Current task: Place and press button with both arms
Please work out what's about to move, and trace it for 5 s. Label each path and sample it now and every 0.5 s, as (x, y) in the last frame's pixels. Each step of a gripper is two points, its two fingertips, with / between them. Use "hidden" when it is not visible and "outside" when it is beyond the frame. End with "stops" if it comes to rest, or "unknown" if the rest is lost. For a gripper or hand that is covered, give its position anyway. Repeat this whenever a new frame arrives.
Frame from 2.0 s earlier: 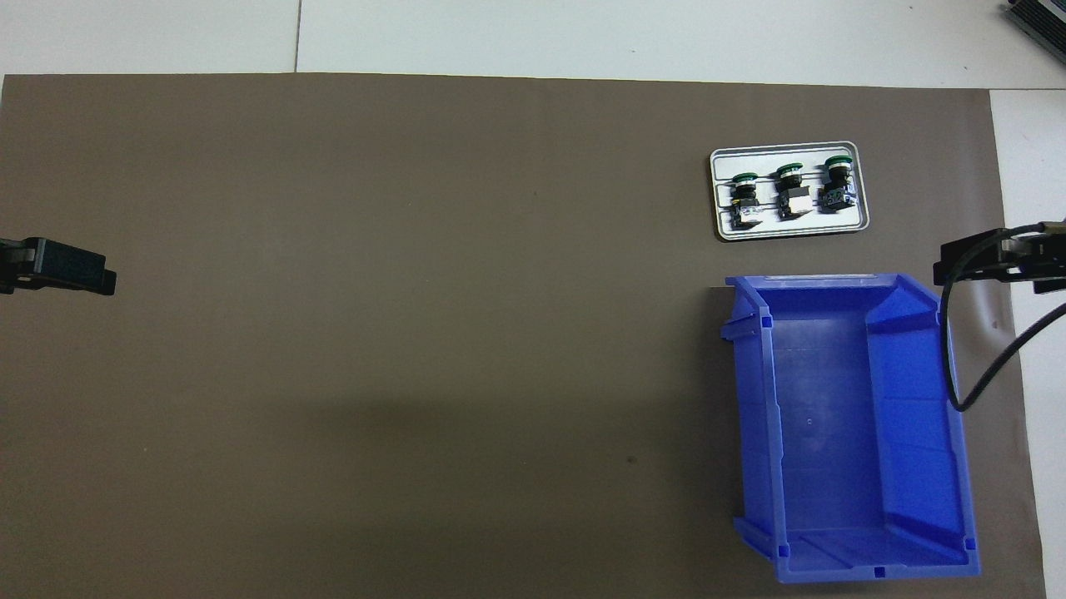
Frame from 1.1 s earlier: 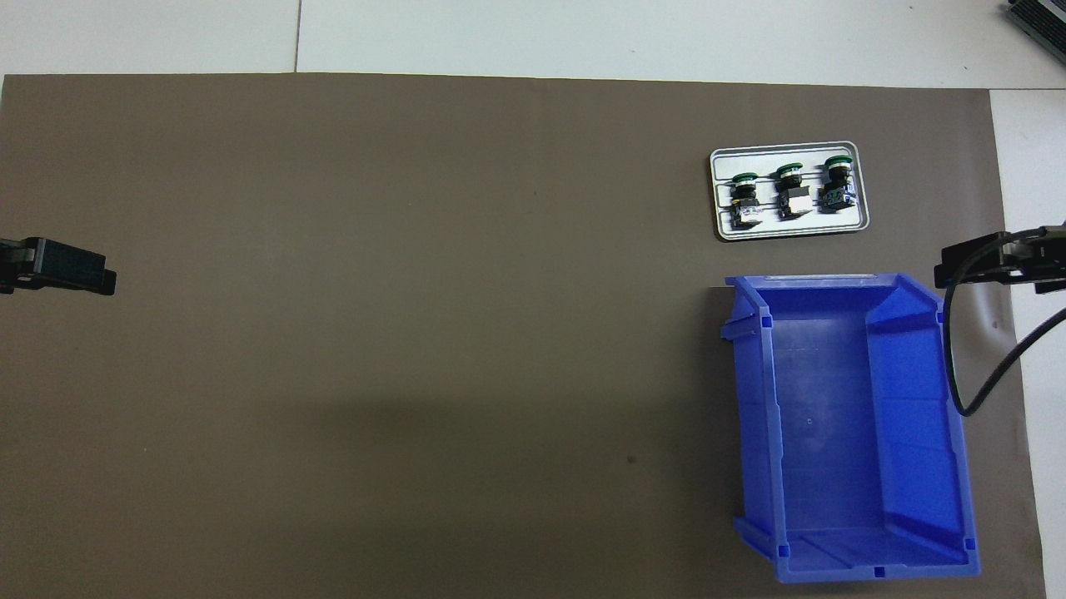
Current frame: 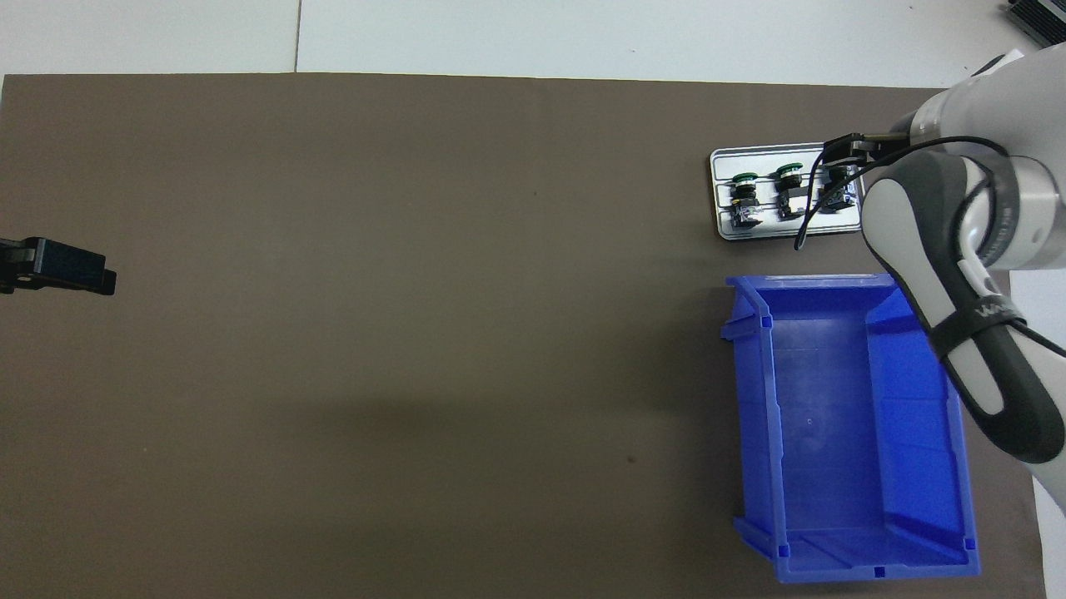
green push button: (791, 190) (791, 190) (791, 190) (791, 190) (798, 160) (749, 133) (586, 191) hidden hidden hidden hidden
robot's left gripper: (102, 282)/(7, 282) (102, 282)/(7, 282) (102, 282)/(7, 282) (102, 282)/(7, 282) (102, 282)/(7, 282) (102, 282)/(7, 282) (102, 282)/(7, 282) (102, 282)/(7, 282) (102, 282)/(7, 282) (104, 282)/(8, 282) (119, 261)/(23, 256)
robot's right gripper: (898, 163)/(831, 161) (819, 171)/(762, 169) (820, 182)/(767, 184) (803, 185)/(776, 186) (815, 163)/(790, 160) (763, 137)/(745, 117) (611, 194)/(604, 167) (497, 285)/(494, 259) (491, 330)/(488, 306) (499, 337)/(491, 292) (573, 280)/(554, 212)

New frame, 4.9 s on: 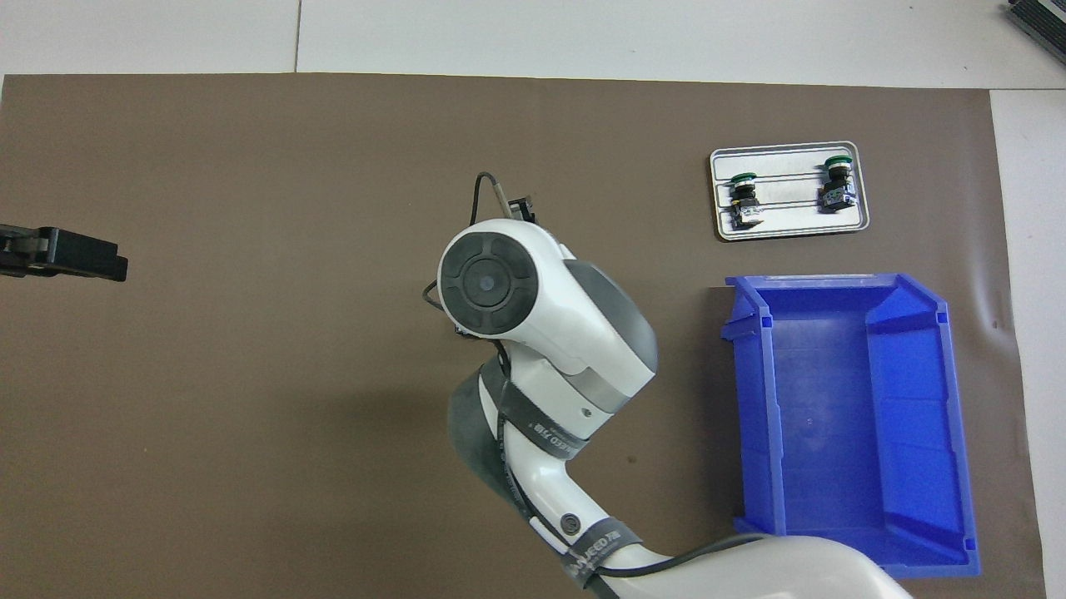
green push button: hidden hidden (483, 324) hidden hidden hidden hidden hidden hidden hidden (380, 302)
robot's left gripper: (115, 266)/(19, 263) (222, 266)/(139, 231) (372, 312)/(325, 251) (448, 323)/(426, 268) (490, 338)/(478, 287) (496, 340)/(485, 294) (506, 346)/(498, 302) (506, 336)/(501, 312) (479, 306)/(471, 280) (403, 301)/(394, 276) (381, 311)/(372, 288)
robot's right gripper: (552, 289)/(536, 223) (706, 234)/(671, 163) (916, 256)/(844, 207) (1041, 246)/(951, 226) outside/(981, 251) (1051, 305)/(955, 282) (1032, 303)/(935, 284) (1032, 303)/(935, 284) (1025, 303)/(928, 285) (1041, 304)/(946, 284) (1038, 304)/(943, 284)

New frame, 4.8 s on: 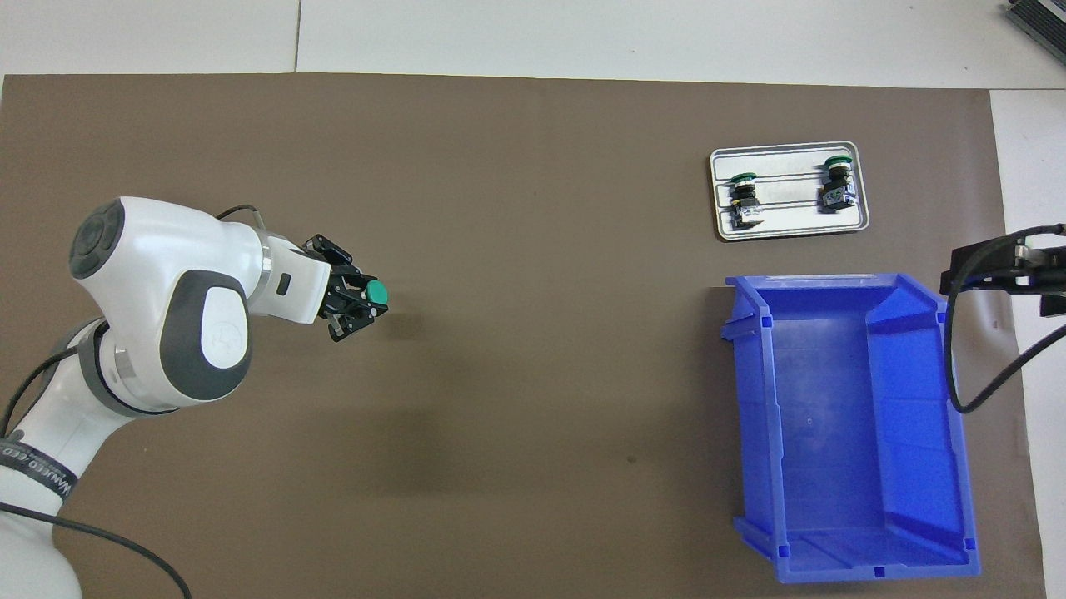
green push button: (373, 296) (389, 309) (406, 322) (406, 339) (394, 352) stops
robot's left gripper: (382, 306)/(373, 282) (396, 316)/(386, 293) (420, 326)/(409, 305) (417, 341)/(408, 319) (405, 363)/(397, 340) (398, 360)/(390, 337) (397, 360)/(388, 336) (392, 369)/(374, 325) (379, 364)/(360, 321) (355, 367)/(342, 334) (338, 349)/(338, 348)

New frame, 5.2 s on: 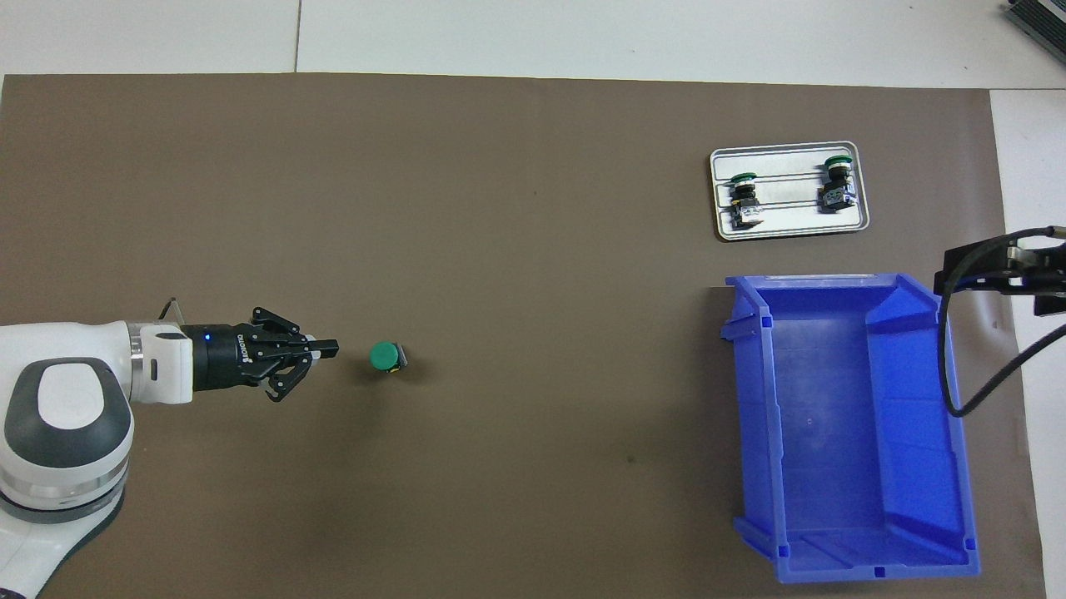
robot's left gripper: (333, 344)/(333, 344) (341, 339)/(340, 338) (361, 341)/(361, 341) (379, 342)/(379, 342) (383, 343)/(382, 343) (384, 344)/(383, 343) (379, 330)/(378, 329) (297, 296)/(297, 296) (209, 301)/(203, 297) (183, 302)/(104, 289) (78, 255)/outside
robot's right gripper: (1037, 304)/(942, 285) (1037, 304)/(942, 285) (1037, 304)/(942, 285) (1037, 304)/(942, 285) (1039, 304)/(944, 285) (1040, 299)/(945, 290) (1027, 299)/(932, 299) (905, 284)/(814, 286) (584, 315)/(505, 321) (439, 363)/(373, 372) (417, 329)/(354, 341)

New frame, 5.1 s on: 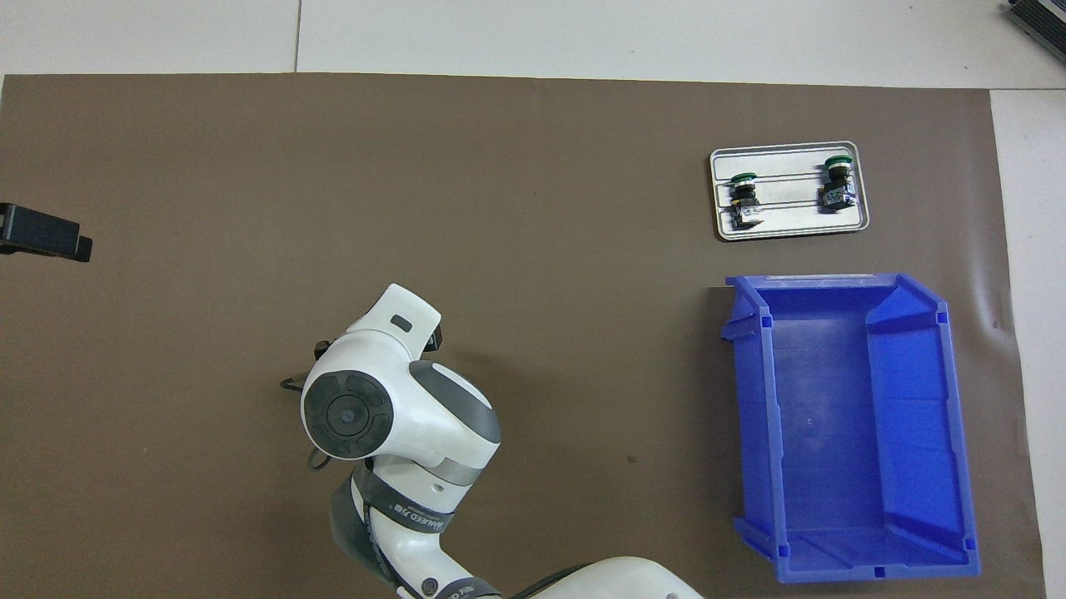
green push button: hidden hidden hidden hidden hidden (793, 236) (843, 315) (821, 353) stops
robot's left gripper: (77, 247)/outside (96, 255)/(0, 248) (111, 273)/(15, 263) (111, 279)/(15, 269) (84, 279)/outside stops
robot's right gripper: (417, 327)/(354, 339) (419, 338)/(360, 350) (403, 342)/(378, 347) (408, 327)/(384, 332) (559, 217)/(531, 220) (813, 212)/(783, 216) (854, 302)/(828, 305) (836, 337)/(812, 339) (843, 340)/(802, 344) (882, 319)/(816, 320) (972, 292)/(889, 285)

